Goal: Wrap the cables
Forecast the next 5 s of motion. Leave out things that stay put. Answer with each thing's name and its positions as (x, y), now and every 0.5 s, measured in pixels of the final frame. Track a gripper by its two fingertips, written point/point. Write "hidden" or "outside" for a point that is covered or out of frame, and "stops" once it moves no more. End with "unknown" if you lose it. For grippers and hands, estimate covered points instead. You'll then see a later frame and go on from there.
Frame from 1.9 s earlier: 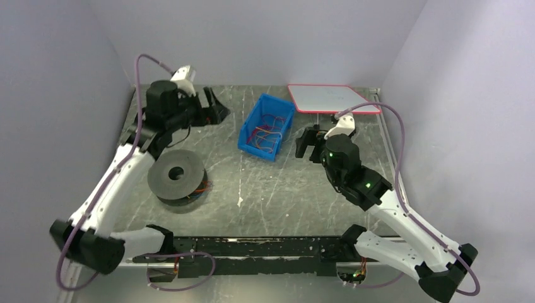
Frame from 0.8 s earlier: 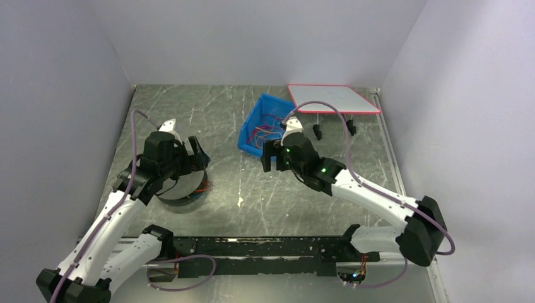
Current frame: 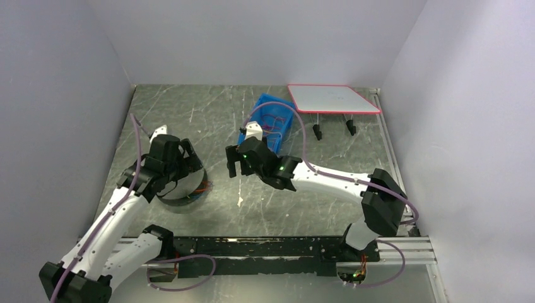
black cable spool: (179, 178) (179, 178) (179, 178) (179, 179) (179, 179) (180, 177) (192, 166) (213, 156) (229, 156) (239, 157) (239, 159)
robot's left gripper: (177, 172)/(199, 162) (179, 179)/(202, 169) (180, 174)/(203, 164) (182, 174)/(204, 165) (184, 172)/(203, 165) (184, 168)/(202, 161) (195, 158)/(213, 152) (213, 152)/(228, 149) (226, 153)/(236, 153) (234, 156)/(239, 156) (235, 156)/(236, 154)
robot's right gripper: (228, 164)/(251, 158) (236, 167)/(259, 161) (240, 172)/(263, 165) (242, 172)/(265, 165) (245, 173)/(268, 166) (245, 172)/(269, 165) (251, 166)/(273, 159) (252, 162)/(275, 157) (251, 159)/(273, 154) (254, 153)/(276, 149) (253, 154)/(276, 149)

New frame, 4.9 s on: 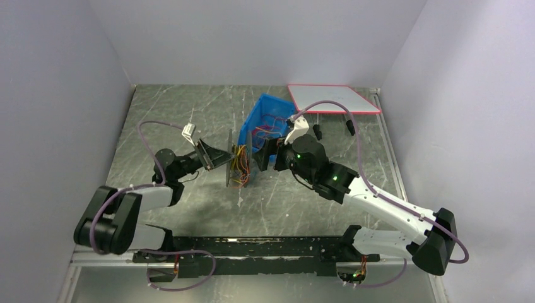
black cable spool: (239, 159) (239, 162) (239, 163) (238, 165) (236, 166) (233, 167) (229, 167) (227, 168) (227, 168) stops
robot's left gripper: (234, 156)/(236, 155) (235, 160)/(235, 153) (235, 160)/(234, 152) (234, 164)/(233, 155) (231, 162)/(231, 156) (230, 161)/(230, 157) (228, 162)/(230, 158) (220, 160)/(227, 156) (219, 161)/(226, 156) (213, 160)/(223, 154) (211, 160)/(222, 155)

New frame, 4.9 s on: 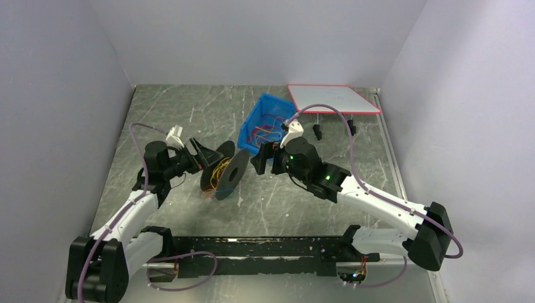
black cable spool: (225, 171) (222, 175) (216, 183) (205, 198) (196, 211) (194, 211) (194, 207) (197, 197) (198, 170) (203, 153) (209, 148)
robot's left gripper: (211, 160)/(222, 155) (206, 154)/(219, 149) (191, 154)/(209, 150) (187, 168)/(207, 164) (182, 184)/(201, 180) (173, 199)/(190, 193) (178, 196)/(184, 193) (180, 185)/(180, 185) (179, 161)/(180, 161) (190, 136)/(190, 136) (197, 134)/(201, 133)
robot's right gripper: (252, 159)/(274, 155) (251, 159)/(273, 155) (236, 184)/(256, 178) (226, 193)/(243, 189) (212, 198)/(228, 193) (209, 197)/(225, 192) (215, 198)/(231, 193) (224, 195)/(239, 190) (233, 193)/(249, 188) (240, 192)/(256, 187) (241, 193)/(258, 188)

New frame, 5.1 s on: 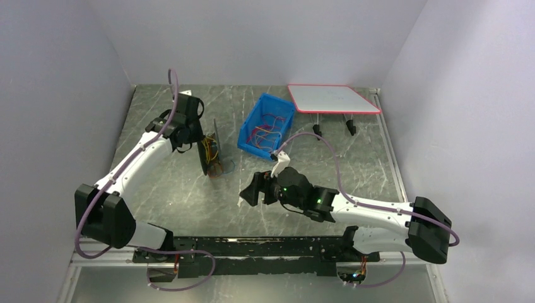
robot's left gripper: (196, 137)/(201, 136) (194, 141)/(200, 140) (194, 141)/(205, 138) (195, 141)/(207, 138) (195, 143)/(206, 141) (193, 143)/(205, 141) (187, 137)/(206, 133) (187, 135)/(207, 134) (184, 144)/(205, 145) stops
robot's right gripper: (241, 193)/(258, 188) (239, 195)/(257, 190) (241, 193)/(259, 188) (242, 189)/(261, 184) (242, 190)/(261, 185) (242, 188)/(262, 182) (251, 155)/(273, 151) (251, 128)/(271, 121) (258, 128)/(269, 121) (254, 132)/(263, 126) (257, 130)/(260, 128)

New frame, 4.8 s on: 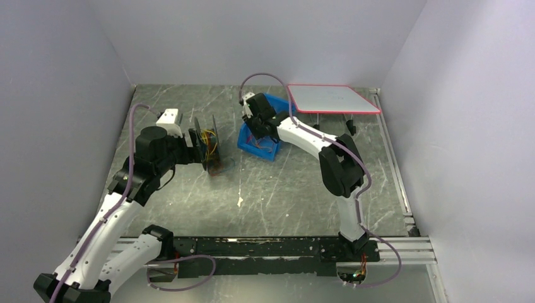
yellow-orange cable: (267, 136) (267, 133) (269, 126) (275, 113) (283, 100) (298, 87) (299, 82) (322, 92) (339, 101) (320, 99) (289, 113)
robot's left gripper: (185, 145)/(207, 146) (183, 145)/(206, 145) (183, 146)/(207, 144) (190, 145)/(213, 146) (199, 143)/(221, 147) (204, 141)/(225, 146) (205, 142)/(226, 147) (205, 142)/(226, 147) (206, 142)/(226, 148) (210, 140)/(228, 147) (214, 132)/(226, 146)
robot's right gripper: (256, 132)/(261, 129) (260, 125)/(260, 125) (270, 94)/(270, 94) (280, 61)/(280, 61) (295, 48)/(295, 48) (322, 25)/(322, 25) outside outside outside outside (309, 48)/(309, 48)

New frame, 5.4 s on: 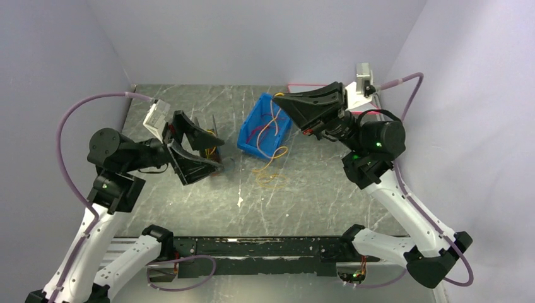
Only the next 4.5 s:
yellow-orange cable: (271, 146) (261, 154) (252, 161) (251, 170) (253, 171) stops
robot's left gripper: (224, 142)/(224, 164) (237, 152)/(231, 168) (250, 156)/(244, 170) (256, 150)/(252, 160) (260, 152)/(254, 161) (260, 156)/(254, 165) (261, 159)/(258, 163) (261, 161)/(260, 163) (261, 164)/(261, 165) (261, 167)/(261, 167)
robot's right gripper: (274, 95)/(274, 95) (251, 104)/(251, 104) (242, 107)/(242, 107) (243, 122)/(243, 122) (246, 121)/(246, 121) (244, 121)/(244, 121) (243, 124)/(243, 124) (246, 127)/(246, 127) (251, 124)/(251, 124) (255, 121)/(255, 121)

